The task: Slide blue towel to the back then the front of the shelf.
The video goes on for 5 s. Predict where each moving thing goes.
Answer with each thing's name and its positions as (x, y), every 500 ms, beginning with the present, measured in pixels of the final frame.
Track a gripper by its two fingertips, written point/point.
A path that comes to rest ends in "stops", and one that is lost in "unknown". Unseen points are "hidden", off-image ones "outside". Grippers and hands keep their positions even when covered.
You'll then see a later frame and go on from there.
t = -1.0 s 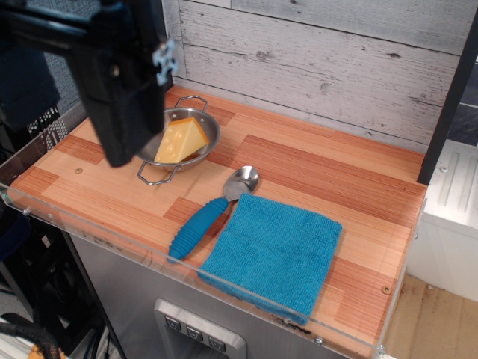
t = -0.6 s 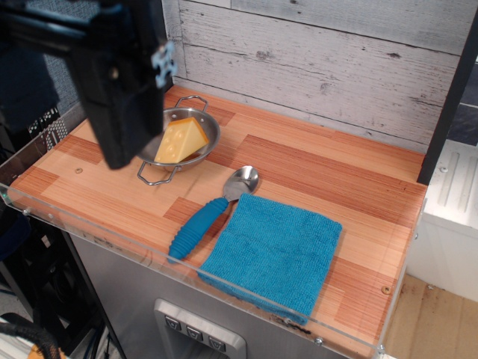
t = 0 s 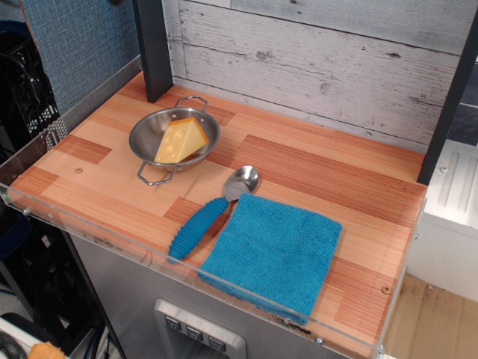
blue towel: (272, 253) (272, 253) (272, 253) (272, 253) (272, 253) (281, 246) (308, 222) (319, 187) (282, 219) (286, 221) (286, 221)
black robot gripper: outside (114, 145)/(165, 173) (156, 252)/(211, 290) (192, 254)/(253, 281) (232, 227)/(294, 247) (248, 259)/(302, 285) (277, 225)/(329, 248) (290, 189)/(341, 203) (255, 217)/(307, 232) (251, 123)/(314, 130) (231, 45)/(300, 49)

